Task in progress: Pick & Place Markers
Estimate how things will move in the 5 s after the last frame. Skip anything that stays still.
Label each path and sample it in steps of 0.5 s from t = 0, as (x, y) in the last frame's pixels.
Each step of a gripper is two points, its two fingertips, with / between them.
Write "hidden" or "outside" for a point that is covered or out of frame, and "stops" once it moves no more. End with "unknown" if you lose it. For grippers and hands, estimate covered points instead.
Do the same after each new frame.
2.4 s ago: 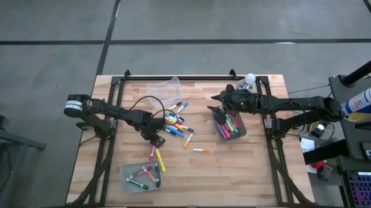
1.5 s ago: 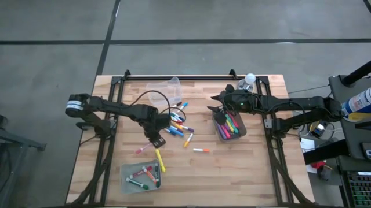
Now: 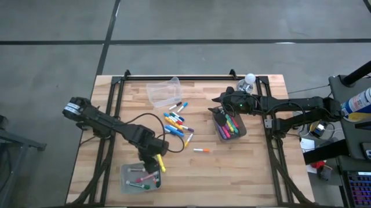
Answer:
yellow highlighter: (160, 160) (160, 160) (160, 160) (160, 160) (160, 160) (162, 160) (167, 154) (177, 140) (186, 123) (193, 113) (197, 107)
robot's left gripper: (149, 164)/(151, 169) (143, 147)/(143, 154) (156, 137)/(153, 143) (161, 144)/(157, 149) (159, 150)/(155, 155) (162, 151)/(158, 155) (164, 148)/(162, 151) (170, 137)/(169, 138) (182, 118)/(182, 120) (186, 107)/(186, 109) (188, 105)/(189, 107)
robot's right gripper: (208, 109)/(211, 101) (208, 109)/(211, 101) (207, 108)/(210, 100) (207, 108)/(210, 99) (207, 107)/(210, 99) (207, 107)/(210, 99) (207, 107)/(210, 99) (207, 107)/(210, 99) (206, 104)/(209, 97) (208, 111)/(210, 104) (200, 113)/(202, 106)

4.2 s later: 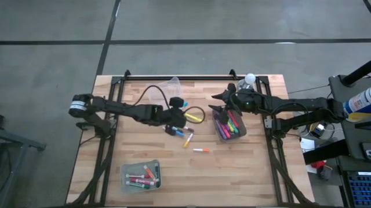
yellow highlighter: (190, 116) (194, 111) (197, 107) (197, 107) (198, 106) (210, 106) (223, 109) (230, 118) (234, 122) stops
robot's left gripper: (184, 112)/(184, 114) (188, 104)/(188, 106) (188, 105)/(188, 107) (188, 105)/(188, 107) (188, 105)/(188, 107) (187, 103)/(188, 109) (186, 104)/(187, 110) (184, 105)/(184, 111) (182, 106)/(182, 112) (174, 119)/(173, 125) (174, 127)/(173, 132)
robot's right gripper: (209, 106)/(211, 98) (205, 114)/(207, 106) (198, 112)/(199, 104) (196, 112)/(197, 104) (197, 109)/(197, 107) (201, 110)/(202, 108) (223, 111)/(224, 110) (225, 113)/(227, 111) (224, 115)/(228, 109) (214, 110)/(218, 103) (212, 108)/(216, 102)

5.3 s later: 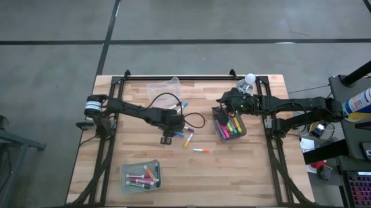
blue highlighter: (175, 131) (176, 130) (177, 132) (178, 134) (183, 130) (189, 122) (196, 118) (202, 114) (204, 112) stops
robot's left gripper: (174, 127)/(173, 132) (175, 129)/(175, 132) (176, 131)/(176, 133) (174, 133)/(174, 137) (179, 132)/(179, 133) (187, 121)/(187, 123) (194, 117)/(194, 119) (200, 114)/(201, 116) (203, 111)/(203, 114) (203, 111)/(203, 114) (200, 108)/(201, 113)
robot's right gripper: (212, 108)/(216, 102) (212, 108)/(216, 102) (212, 109)/(215, 102) (212, 108)/(215, 102) (212, 110)/(215, 104) (210, 119)/(212, 112) (206, 123)/(206, 115) (205, 119)/(204, 110) (205, 116)/(204, 108) stops

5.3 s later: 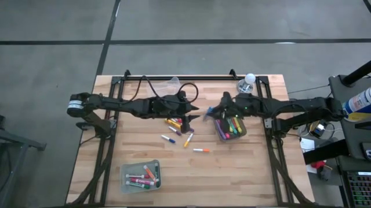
blue highlighter: (208, 114) (224, 117) stops
orange highlighter: (174, 124) (174, 124) (174, 124) (174, 124) (174, 124) (175, 124) hidden (188, 120) (192, 120) (195, 119) (198, 118)
robot's left gripper: (198, 107)/(199, 114) (195, 110)/(196, 116) (186, 115)/(187, 121) (180, 117)/(180, 123) (178, 119)/(177, 125) (179, 123)/(179, 128) (181, 123)/(181, 125) (189, 118)/(189, 120) (196, 119)/(196, 121) (201, 116)/(201, 118) (202, 116)/(202, 118)
robot's right gripper: (207, 114)/(208, 112) (227, 117)/(228, 116) (229, 119)/(232, 117) (220, 116)/(223, 111) (214, 112)/(216, 107) (214, 112)/(216, 107) (214, 112)/(216, 107) (211, 117)/(212, 111) (207, 120)/(208, 114) stops

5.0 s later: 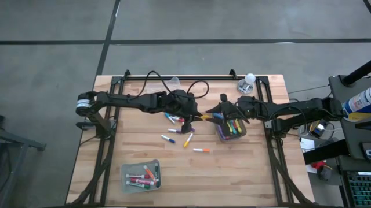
orange highlighter: (198, 118) (199, 118) (199, 118) (202, 118) (203, 119) (207, 121) (220, 118) (223, 118) stops
robot's left gripper: (202, 116)/(202, 118) (203, 116)/(203, 118) (204, 116)/(204, 118) (204, 116)/(204, 118) (203, 116)/(203, 118) (202, 109)/(203, 116) (199, 109)/(200, 116) (193, 113)/(194, 119) (191, 115)/(191, 121) (190, 119)/(190, 120) (174, 118)/(174, 118)
robot's right gripper: (206, 119)/(205, 113) (206, 119)/(206, 117) (205, 120)/(205, 116) (202, 121)/(202, 116) (201, 120)/(201, 118) (207, 120)/(207, 118) (221, 115)/(221, 113) (228, 117)/(229, 115) (224, 119)/(228, 113) (219, 117)/(223, 109) (208, 119)/(210, 110)

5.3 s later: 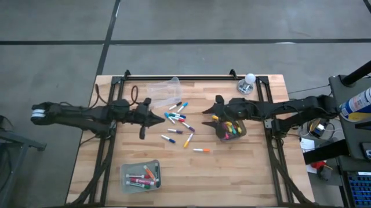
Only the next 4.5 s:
robot's left gripper: (165, 119)/(165, 119) (156, 119)/(156, 119) (152, 121)/(152, 121) (152, 127)/(152, 127) stops
robot's right gripper: (202, 123)/(202, 114) (194, 125)/(194, 116) (194, 124)/(194, 115) (194, 124)/(194, 115) (198, 137)/(196, 128) (190, 145)/(189, 137) (191, 151)/(189, 142) (192, 148)/(190, 139) (196, 149)/(196, 141) (199, 153)/(200, 145)

